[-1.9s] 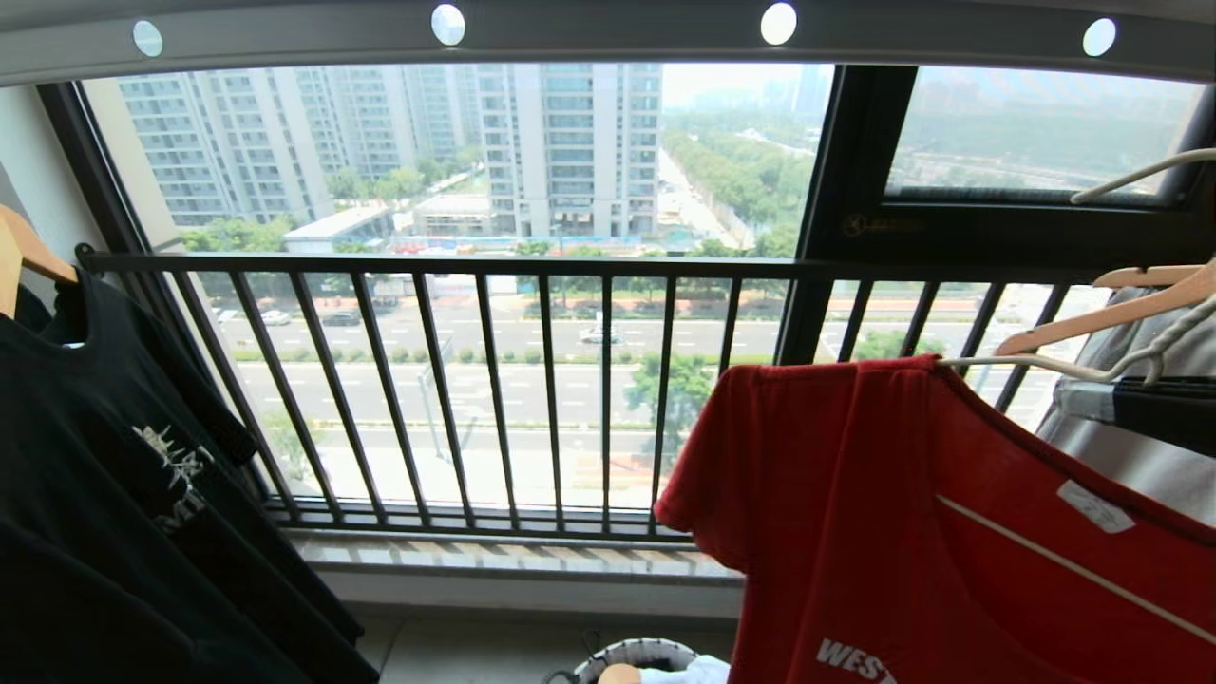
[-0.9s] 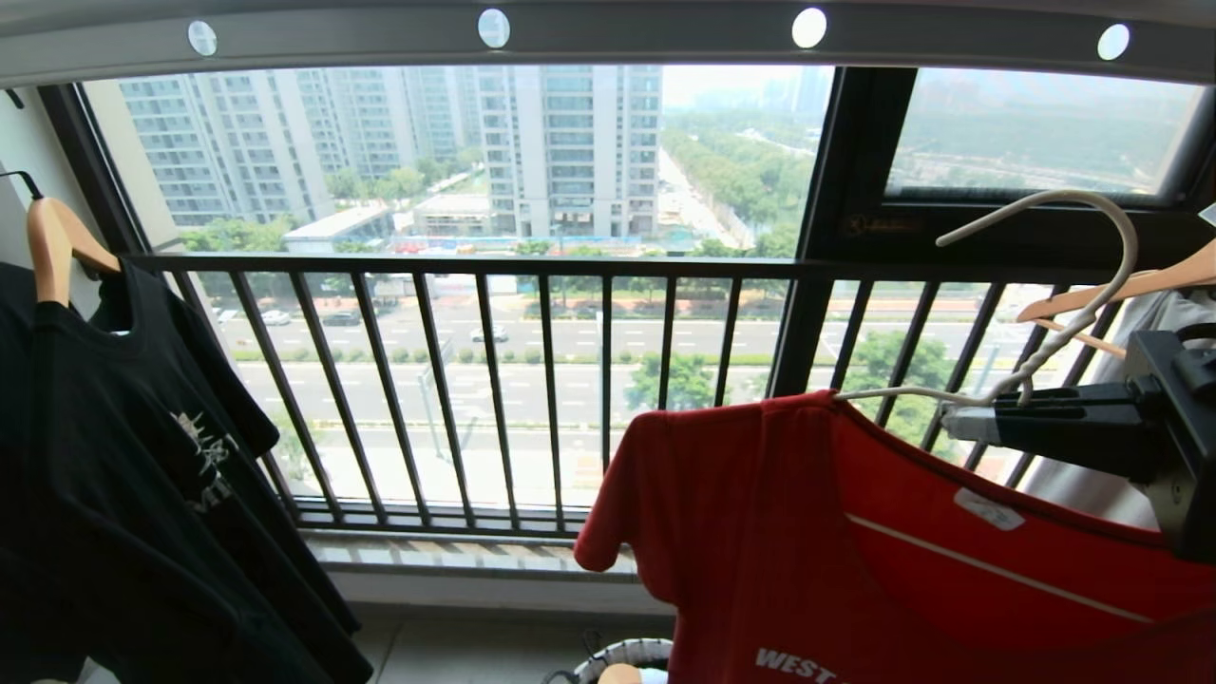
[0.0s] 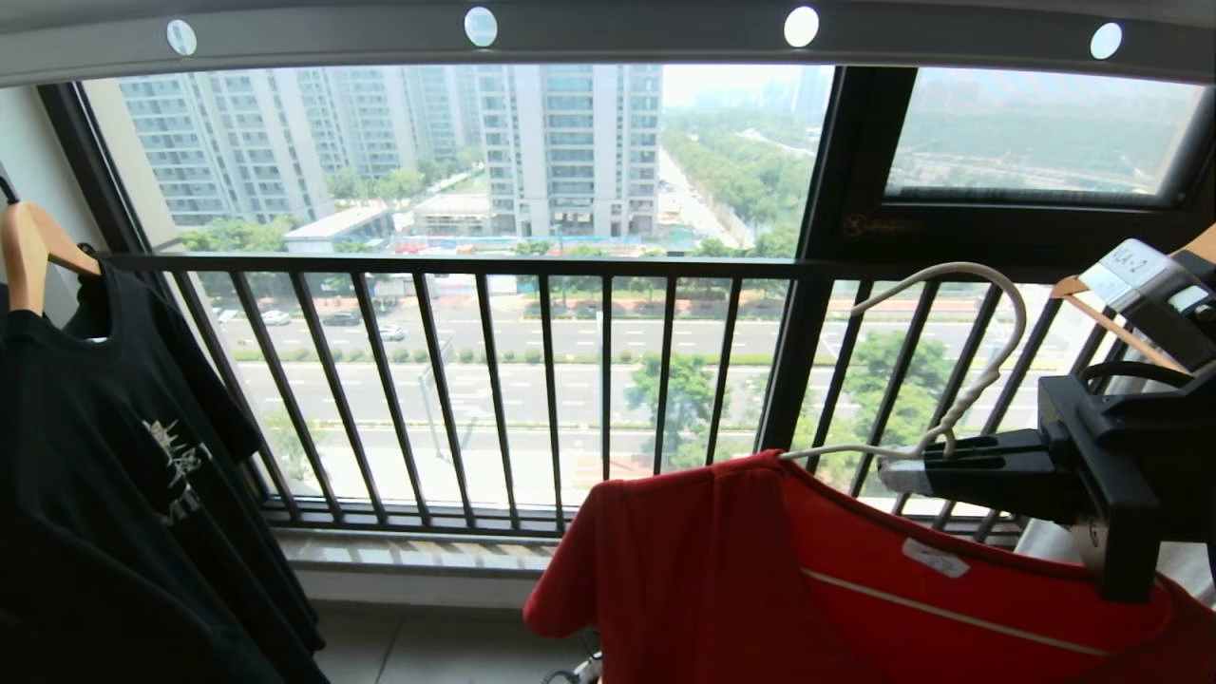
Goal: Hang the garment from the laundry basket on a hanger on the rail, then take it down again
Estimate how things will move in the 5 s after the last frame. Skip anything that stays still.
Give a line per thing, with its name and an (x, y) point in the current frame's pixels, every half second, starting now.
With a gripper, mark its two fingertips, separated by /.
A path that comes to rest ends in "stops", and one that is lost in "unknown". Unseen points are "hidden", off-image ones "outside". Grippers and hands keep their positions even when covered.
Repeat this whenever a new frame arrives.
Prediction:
red T-shirt: (864, 585) (864, 571) (840, 557) (828, 558) (819, 559) (802, 562) (785, 562) (788, 562) (789, 562) (790, 561) (786, 550)
white wire hanger: (921, 494) (886, 467) (850, 439) (827, 443) (807, 443) (784, 452) (764, 452) (764, 451) (765, 452) (767, 452) (771, 432)
robot's left gripper: outside outside (107, 611)/(111, 612) (412, 469)/(415, 470) (591, 486)/(594, 488) (598, 470)/(663, 487) (594, 440)/(691, 457) (574, 438)/(677, 458) (572, 424)/(678, 440) (562, 420)/(666, 437) (546, 402)/(648, 416)
robot's right gripper: (886, 463)/(886, 458) (855, 438)/(856, 434) (823, 408)/(823, 405) (794, 415)/(795, 412) (777, 417)/(779, 414) (752, 418)/(755, 416) (731, 418)/(733, 416) (733, 415)/(736, 413) (729, 420)/(732, 418) (733, 416)/(735, 414) (747, 396)/(749, 394)

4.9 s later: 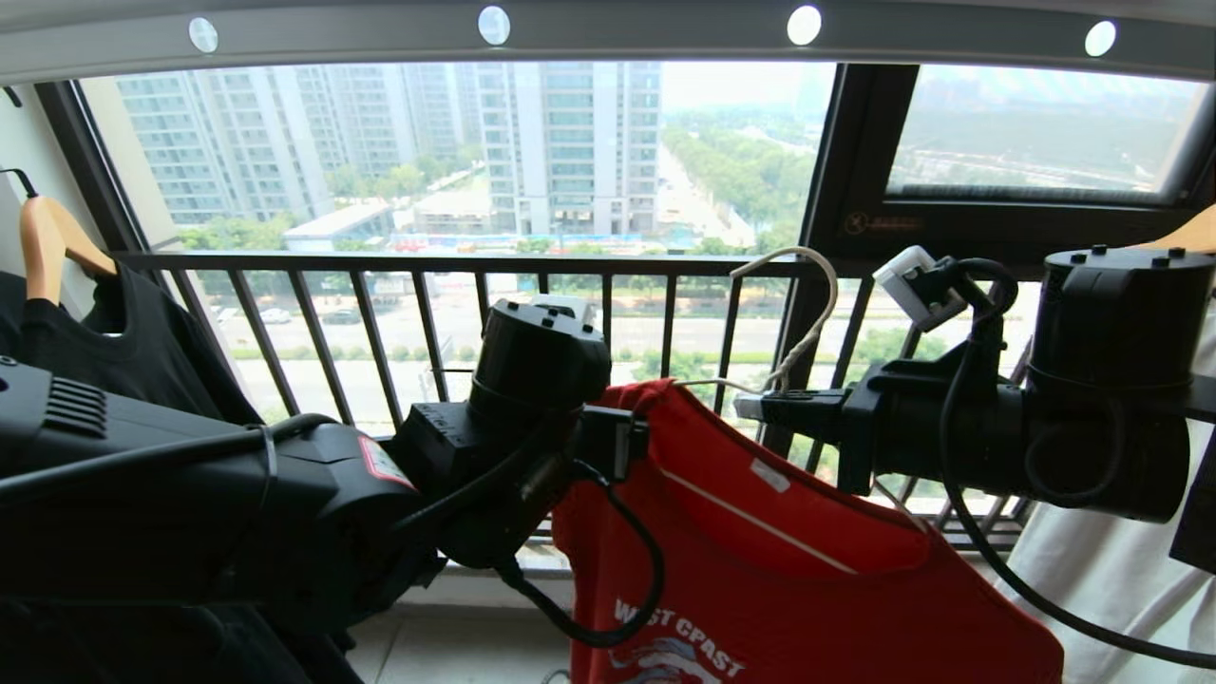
red T-shirt: (787, 551) (785, 548) (781, 543) (770, 540) (766, 540) (766, 540) (766, 540) (755, 535) (743, 531) (742, 529) (751, 531)
robot's left gripper: (547, 402)/(649, 415) (563, 404)/(630, 413) (593, 405)/(597, 405) (573, 388)/(577, 389) (531, 377)/(535, 378) (514, 377)/(518, 377) (518, 397)/(521, 398) (521, 392)/(524, 392) (504, 362)/(507, 362) (516, 333)/(518, 332) (527, 355)/(530, 355)
robot's right gripper: (743, 401)/(745, 399) (749, 390)/(752, 388) (758, 378)/(761, 377) (754, 387)/(757, 385) (755, 390)/(758, 389) (757, 391)/(760, 390) (762, 381)/(765, 380) (765, 379)/(768, 378) (764, 381)/(767, 380) stops

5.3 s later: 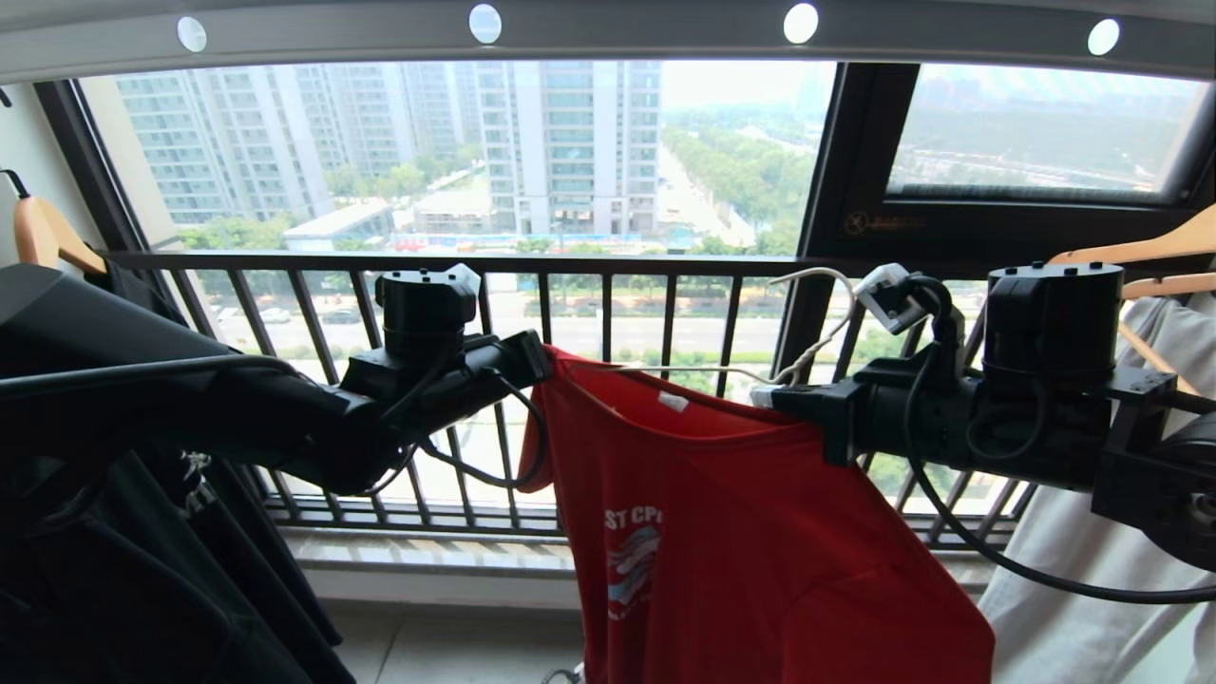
red T-shirt: (756, 532) (759, 533) (760, 532) (763, 532) (768, 534) (772, 543) (774, 548) (775, 551) (764, 559) (751, 568) (687, 574)
white wire hanger: (756, 441) (757, 441) (759, 440) (761, 439) (762, 439) (765, 433) (768, 421) (771, 407) (772, 392) (773, 376) (778, 361)
robot's left gripper: (543, 350)/(546, 350) (556, 361)/(559, 359) (558, 357)/(560, 355) (561, 348)/(563, 346) (558, 358)/(560, 356) (572, 389)/(574, 388) (582, 408)/(584, 406) (595, 423)/(598, 422) (606, 434)/(609, 433) (610, 435)/(613, 434) (625, 462)/(628, 461)
robot's right gripper: (761, 393)/(764, 392) (759, 396)/(762, 394) (760, 393)/(763, 392) (762, 394)/(765, 393) (764, 394)/(766, 393) (763, 385)/(766, 384) (765, 381)/(768, 380) (769, 361)/(772, 360) (768, 339)/(771, 338) (775, 318)/(779, 318) (780, 294)/(783, 295)

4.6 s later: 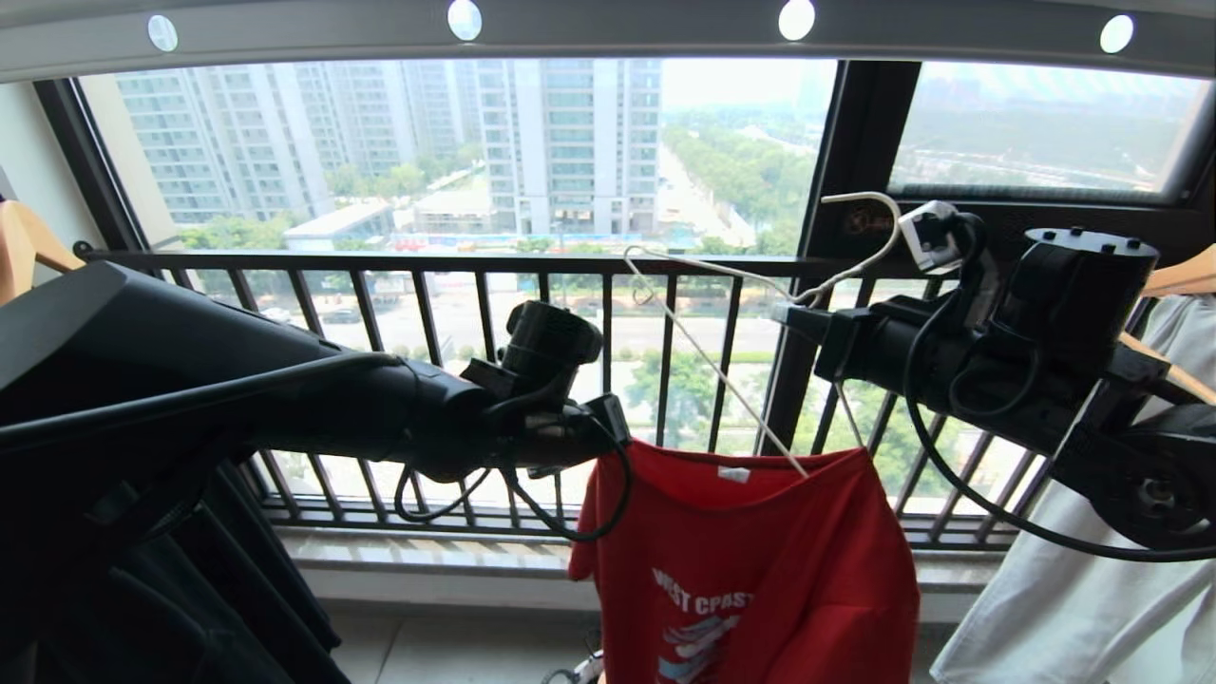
red T-shirt: (749, 570) (672, 574) (596, 579) (626, 590) (649, 603) (606, 619) (611, 637) (615, 655) (619, 671) stops
white wire hanger: (773, 372) (780, 358) (786, 344) (788, 342) (792, 340) (804, 332) (807, 330) (810, 327) (812, 326) (805, 337) (809, 343)
robot's left gripper: (614, 440)/(617, 439) (627, 465)/(631, 464) (631, 453)/(634, 451) (639, 456)/(642, 455) (619, 494)/(622, 493) (613, 518)/(616, 517) (612, 525)/(615, 525) (601, 527)/(626, 526) (579, 525)/(639, 523) (609, 524)/(622, 524) (608, 496)/(611, 496)
robot's right gripper: (778, 309)/(782, 309) (781, 291)/(785, 291) (788, 275)/(792, 276) (787, 280)/(791, 280) (794, 273)/(798, 273) (804, 263)/(808, 264) (806, 262)/(809, 262) (809, 258)/(813, 259) (809, 258)/(813, 259) (802, 272)/(806, 272) (805, 280)/(809, 280)

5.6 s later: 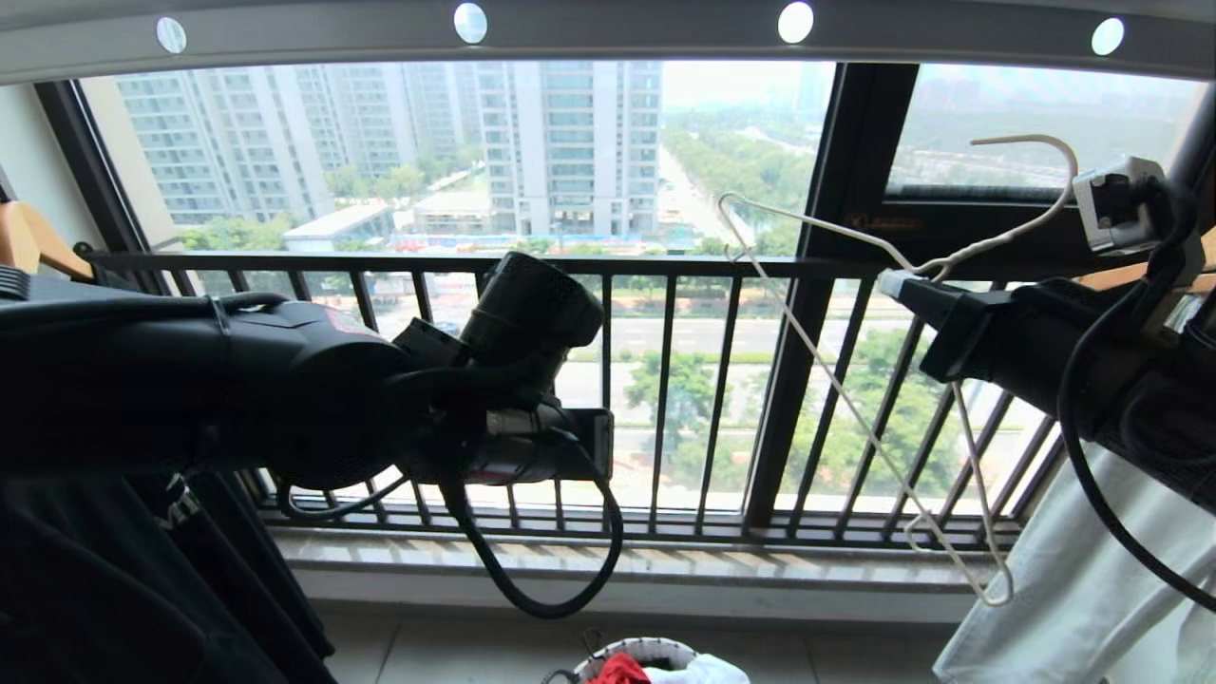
white wire hanger: (893, 357) (979, 328) (1066, 298) (1068, 274) (1056, 256) (1041, 252) (1030, 247) (1021, 251) stops
robot's left gripper: (583, 447)/(587, 448) (592, 446)/(596, 447) (580, 446)/(584, 447) (559, 421)/(563, 421) (545, 397)/(549, 398) (540, 389)/(544, 389) (540, 388)/(545, 389) (543, 389)/(547, 390) stops
robot's right gripper: (889, 280)/(893, 280) (1014, 270)/(1020, 269) (1090, 207)/(1097, 206) (1075, 178)/(1082, 177) (1044, 189)/(1051, 188) (1032, 182)/(1039, 181) (1018, 182)/(1024, 181) (1010, 185)/(1017, 184) (1001, 195)/(1008, 193) (976, 202)/(1052, 187) (1059, 190)/(1197, 168)

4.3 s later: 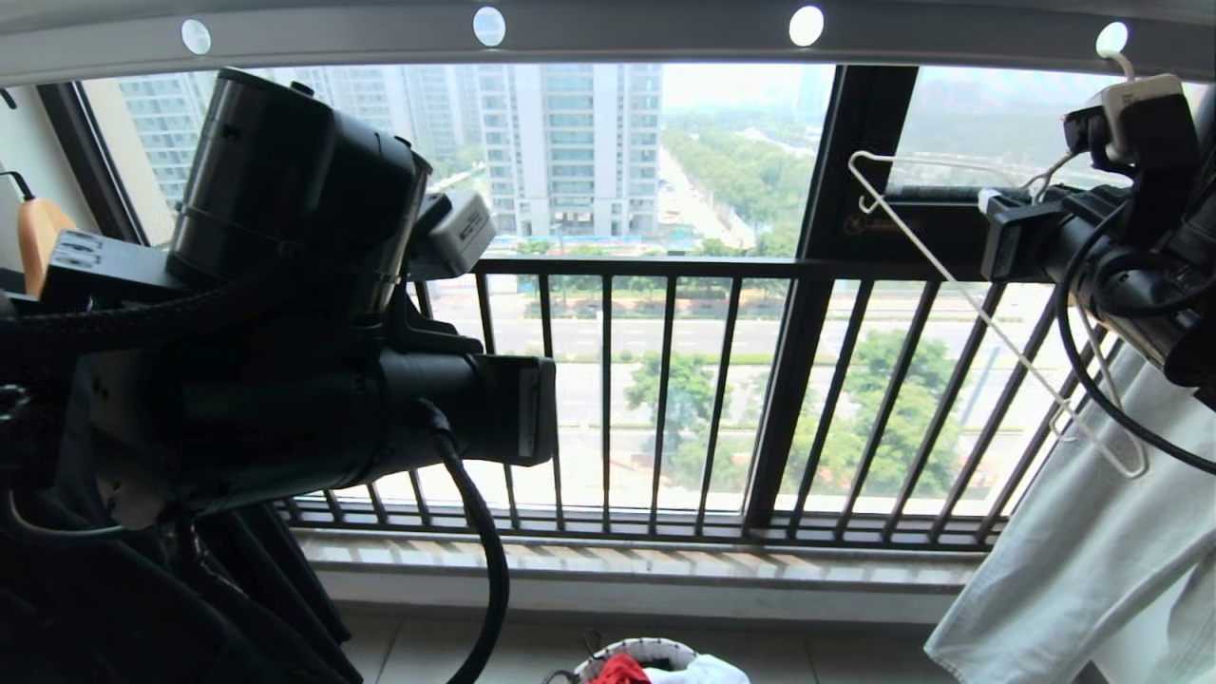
white wire hanger: (1011, 262) (1020, 260) (1028, 258) (1037, 256) (1042, 256) (1046, 258) (1047, 261) (1048, 267) (1044, 282) stops
robot's left gripper: (546, 393)/(550, 394) (548, 396)/(552, 397) (547, 397)/(552, 398) (539, 384)/(543, 385) (514, 379)/(518, 380) (299, 404)/(304, 404) outside outside outside outside outside
robot's right gripper: (985, 200)/(1027, 191) (1007, 197)/(1116, 177) (1111, 198)/outside outside outside outside outside outside outside outside outside

